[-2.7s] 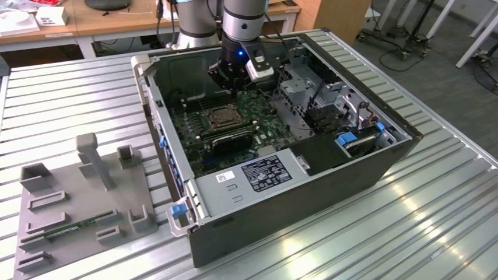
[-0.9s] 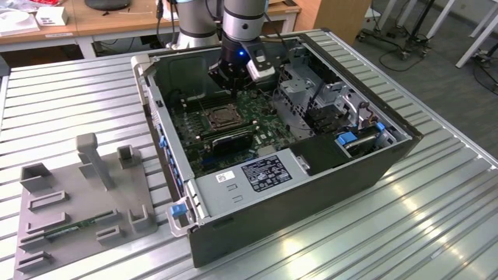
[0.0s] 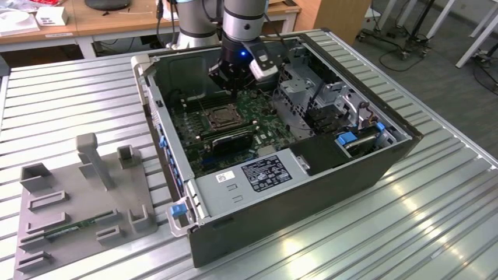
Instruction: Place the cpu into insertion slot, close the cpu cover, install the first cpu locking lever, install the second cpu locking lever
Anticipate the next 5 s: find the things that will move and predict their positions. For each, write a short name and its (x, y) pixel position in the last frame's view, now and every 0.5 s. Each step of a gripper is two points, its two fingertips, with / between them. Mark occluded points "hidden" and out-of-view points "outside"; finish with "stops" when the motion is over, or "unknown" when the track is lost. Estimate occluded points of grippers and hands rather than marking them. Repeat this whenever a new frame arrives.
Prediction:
gripper: (234, 102)/(233, 102) (233, 102)/(233, 102) (233, 102)/(233, 102) (233, 103)/(233, 103) (233, 103)/(233, 103) (232, 104)/(232, 104) (229, 106)/(228, 106) (226, 108)/(226, 108) stops

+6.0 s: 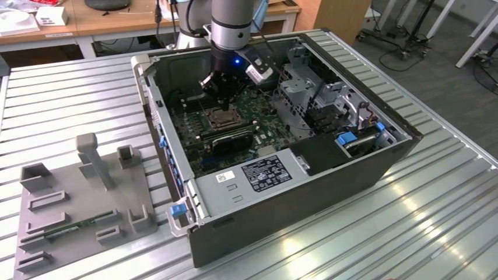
metal cpu locking lever: (227, 100) (225, 102) (224, 104) (222, 106) stops
gripper: (225, 110)/(225, 110) (223, 111)/(223, 111) (220, 113)/(220, 113) (217, 115)/(217, 115) (214, 117)/(214, 117) stops

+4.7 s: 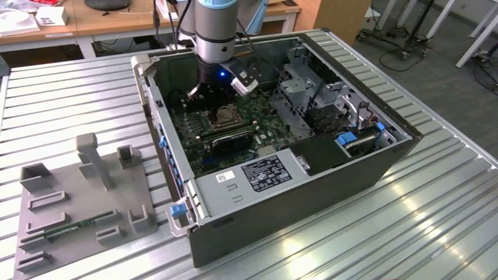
gripper: (214, 120)/(214, 120) (214, 119)/(214, 119) (214, 118)/(214, 119) (215, 118)/(214, 118) (218, 117)/(217, 117) (220, 117)/(220, 117) (223, 116)/(223, 116) stops

